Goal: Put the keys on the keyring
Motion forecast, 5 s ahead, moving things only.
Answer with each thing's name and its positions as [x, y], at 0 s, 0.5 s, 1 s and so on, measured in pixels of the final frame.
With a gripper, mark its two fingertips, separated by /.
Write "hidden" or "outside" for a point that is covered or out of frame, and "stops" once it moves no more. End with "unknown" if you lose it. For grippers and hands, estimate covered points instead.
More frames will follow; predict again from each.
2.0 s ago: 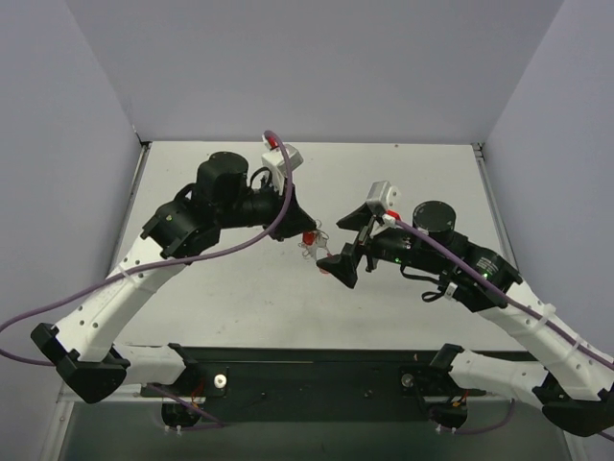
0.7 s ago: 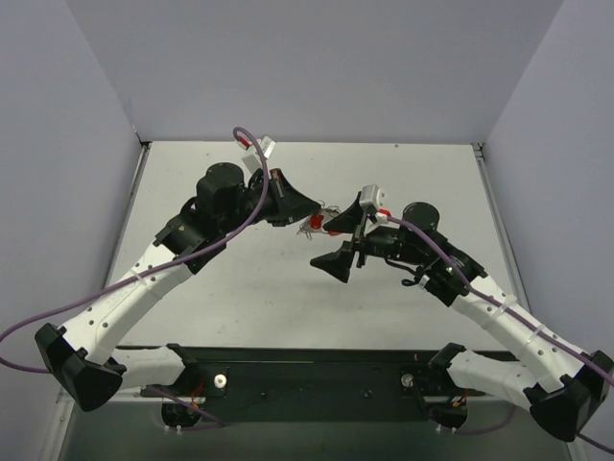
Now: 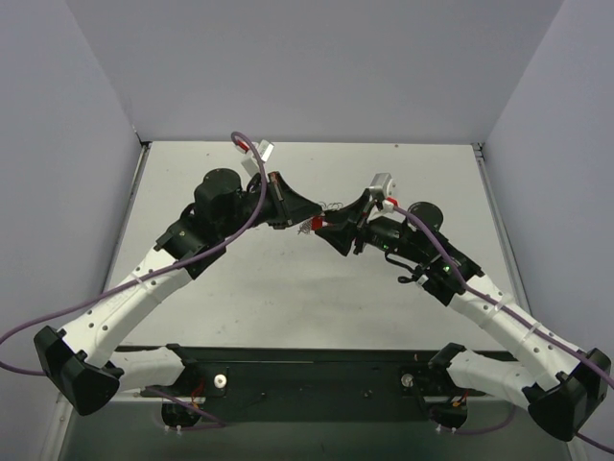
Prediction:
metal keyring holder with red handle: [323, 219] [325, 224] [325, 222] [328, 226] [306, 238] [305, 235] [306, 235] [305, 236] stops
robot's left gripper: [320, 208]/[320, 208] [321, 209]/[321, 209] [319, 210]/[319, 210] [312, 217]/[312, 217] [303, 222]/[303, 222] [301, 224]/[301, 224] stops

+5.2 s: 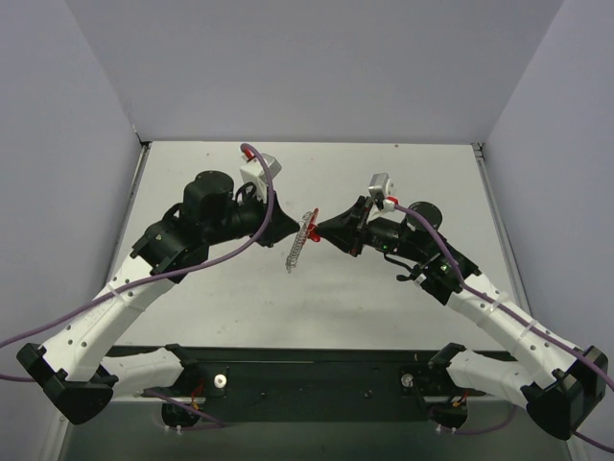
metal keyring holder with red handle: [302, 239] [301, 239] [301, 239] [301, 240] [300, 240] [299, 240] [298, 240] [290, 240] [278, 241] [285, 245] [290, 247]
key with red tag: [315, 233] [315, 233] [315, 234] [315, 235] [316, 236] [317, 237] [315, 236] [302, 234] [287, 243] [293, 246] [299, 248]
robot's left gripper: [297, 225]/[297, 225] [297, 226]/[297, 226] [297, 228]/[297, 228] [297, 230]/[297, 230] [296, 231]/[296, 231] [296, 231]/[296, 231] [297, 233]/[297, 233] [282, 236]/[282, 236] [275, 234]/[275, 234] [287, 241]/[287, 241] [292, 244]/[292, 244]
robot's right gripper: [317, 226]/[317, 226] [317, 226]/[317, 226] [317, 226]/[318, 226] [317, 227]/[318, 227] [317, 228]/[317, 228] [317, 228]/[317, 228] [318, 229]/[318, 229] [326, 224]/[334, 212] [319, 235]/[332, 212] [311, 243]/[316, 221] [308, 245]/[310, 226]

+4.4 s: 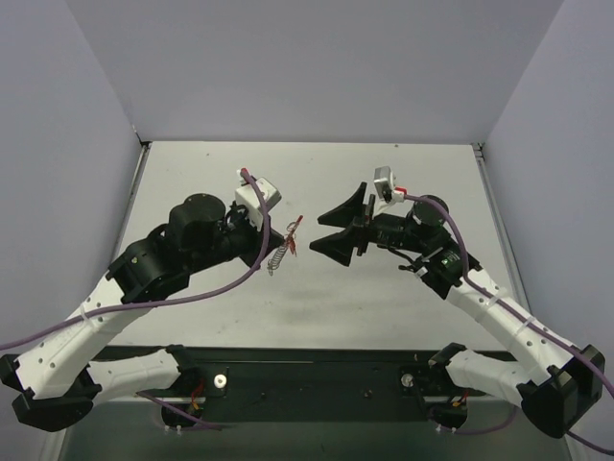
metal keyring holder with red handle: [284, 245] [289, 247] [292, 247] [292, 245] [293, 243] [293, 245] [293, 244] [293, 241] [294, 239] [296, 237] [297, 232]
robot's right gripper: [312, 242]/[318, 220] [309, 244]/[312, 224] [307, 245]/[307, 232] [303, 242]/[304, 230] [302, 241]/[302, 235] stops

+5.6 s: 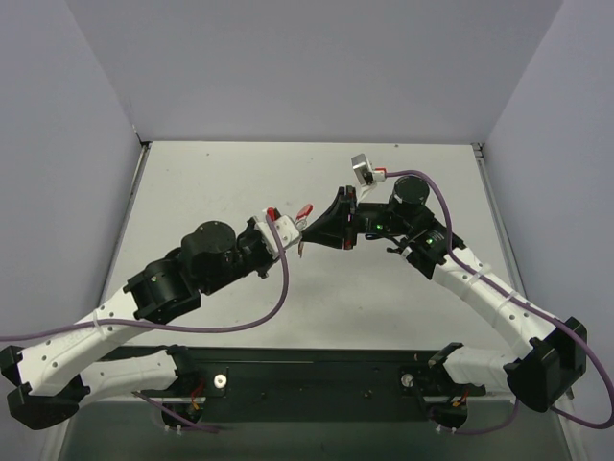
metal keyring holder with red handle: [297, 227] [294, 222] [294, 219] [295, 218] hidden hidden [310, 249] [345, 266] [361, 286] [377, 304] [373, 300]
key with red tag: [301, 246] hidden hidden hidden hidden hidden [319, 256] [357, 271] [370, 288] [383, 306] [380, 297]
robot's left gripper: [290, 237]/[290, 237] [293, 237]/[293, 237] [293, 236]/[293, 236] [283, 233]/[283, 233] [278, 234]/[278, 234] [285, 237]/[285, 237] [310, 245]/[310, 245] [349, 259]/[349, 259] [366, 278]/[366, 278] [378, 297]/[378, 297] [375, 290]/[375, 290]
robot's right gripper: [301, 236]/[301, 236] [301, 236]/[301, 236] [302, 235]/[302, 235] [303, 240]/[304, 230] [308, 252]/[310, 221] [314, 256]/[319, 223] [335, 265]/[347, 236] [357, 251]/[374, 230] [361, 248]/[378, 229] stops

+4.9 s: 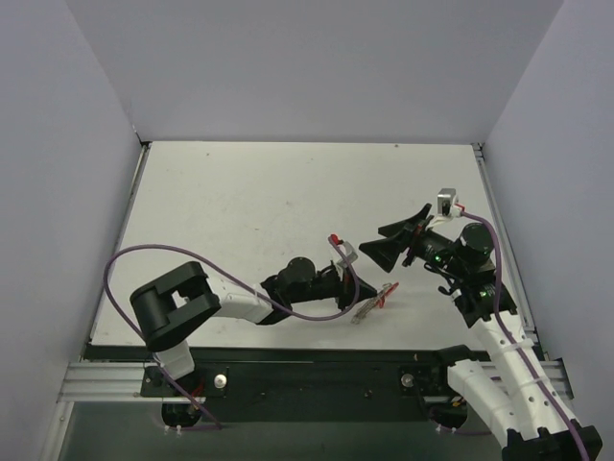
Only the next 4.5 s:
metal keyring holder with red handle: [374, 303] [371, 290] [368, 280] [359, 268] [352, 263] stops
key with red tag: [382, 301] [374, 285] [367, 271] [345, 263] [325, 260] [316, 255] stops
robot's left gripper: [375, 292]/[375, 292] [367, 277]/[367, 277] [364, 260]/[364, 260] [344, 248]/[344, 248] [312, 238]/[329, 241] [289, 221]/[309, 226] [244, 216]/[271, 220] [219, 229]/[247, 231] [221, 234]/[250, 234] [220, 236]/[250, 235]
robot's right gripper: [361, 244]/[378, 228] [361, 244]/[377, 228] [359, 248]/[371, 229] [360, 252]/[373, 232] [361, 255]/[374, 234] [361, 253]/[376, 234] [369, 240]/[391, 229] [383, 230]/[410, 228] [396, 226]/[425, 229] [398, 228]/[427, 233]

